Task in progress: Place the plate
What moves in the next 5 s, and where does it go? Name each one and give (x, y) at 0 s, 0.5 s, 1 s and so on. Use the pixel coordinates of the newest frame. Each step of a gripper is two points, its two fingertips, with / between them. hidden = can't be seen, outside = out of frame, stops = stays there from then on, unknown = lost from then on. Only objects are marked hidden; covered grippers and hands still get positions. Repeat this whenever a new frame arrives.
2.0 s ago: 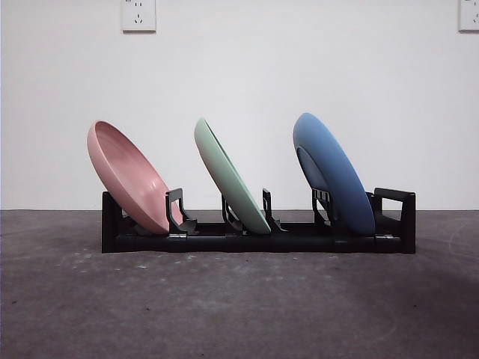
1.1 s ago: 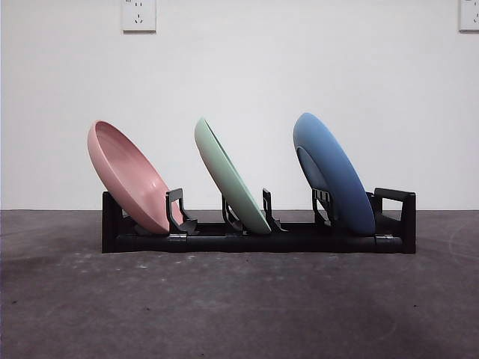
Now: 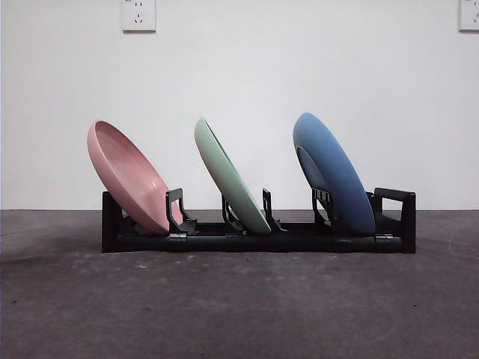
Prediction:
blue plate: (334, 174) (334, 174) (334, 174) (334, 174) (334, 174) (331, 142) (324, 69) (299, 40) (287, 69) (259, 156) (242, 230)
right gripper: outside (463, 37)/(478, 71) (396, 41)/(447, 74) (313, 94)/(346, 116) (300, 123)/(311, 125) (301, 127)/(309, 126) outside outside (242, 53)/(249, 47) (204, 152)/(212, 145) (188, 249)/(196, 241)

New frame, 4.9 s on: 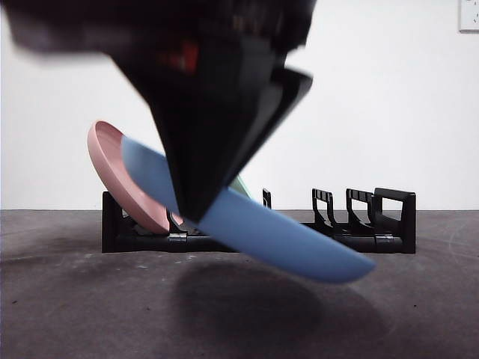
blue plate: (246, 209) (235, 267) (234, 279) (234, 286) stops
pink plate: (135, 177) (135, 177) (135, 177) (135, 177) (135, 177) (135, 177) (135, 177) (135, 177) (135, 177) (133, 176) (132, 157)
left gripper: outside outside outside outside outside (92, 34)/(123, 0) (81, 58)/(126, 58) (77, 100)/(121, 114) (81, 122)/(122, 136) (96, 124)/(107, 130) (107, 102)/(113, 107)
right gripper: (189, 221)/(198, 213) (183, 303)/(194, 293) (175, 340)/(196, 328) (144, 216)/(177, 208) (282, 65)/(307, 65) (401, 53)/(427, 59) (418, 52)/(445, 58) (412, 50)/(439, 57) stops

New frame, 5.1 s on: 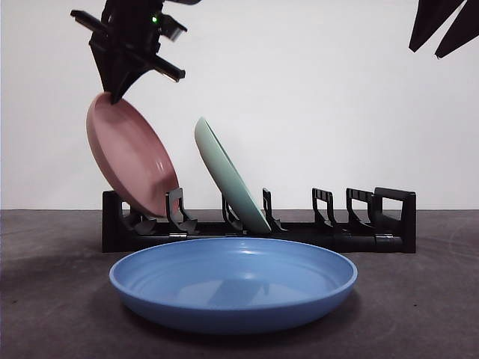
pink plate: (132, 155) (136, 114) (118, 34) (55, 70) (124, 138) (210, 209) (226, 250) (230, 270) stops
left gripper: (108, 99)/(114, 104) (109, 61)/(115, 67) outside outside (35, 102)/(40, 94) (108, 181)/(118, 176) (125, 220)/(134, 218) (109, 195)/(146, 185) outside outside outside
right gripper: (412, 50)/(438, 57) (412, 50)/(438, 57) (412, 50)/(438, 57) (412, 51)/(438, 57) (411, 51)/(438, 58) (412, 51)/(439, 58) (412, 51)/(439, 58) (411, 52)/(438, 59) (331, 71)/(354, 86) (243, 86)/(265, 105) (191, 106)/(215, 123)

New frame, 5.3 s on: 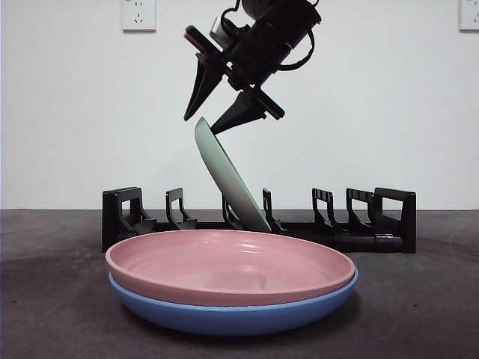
green plate: (231, 177) (232, 128) (230, 68) (229, 26) (254, 20) (277, 61) (257, 150) (229, 224) (217, 250) (226, 260) (229, 262)
right gripper: (185, 120)/(212, 134) (197, 75)/(210, 78) outside outside outside outside (214, 129)/(222, 123) (183, 223)/(192, 216) (160, 268)/(169, 258) (136, 264)/(164, 247) (249, 168)/(275, 157)

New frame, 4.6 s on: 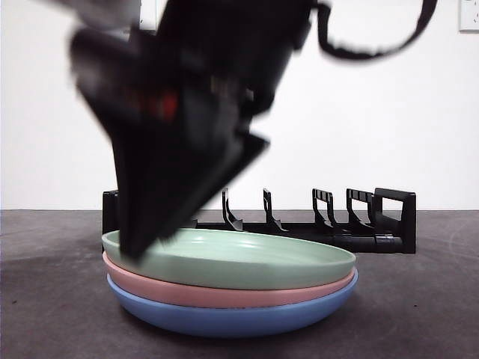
right gripper: (130, 260)/(164, 241) (283, 141)/(307, 132) (400, 68)/(412, 68) (430, 71)/(434, 73) (432, 71)/(436, 73) (430, 70)/(434, 73) outside outside outside outside outside

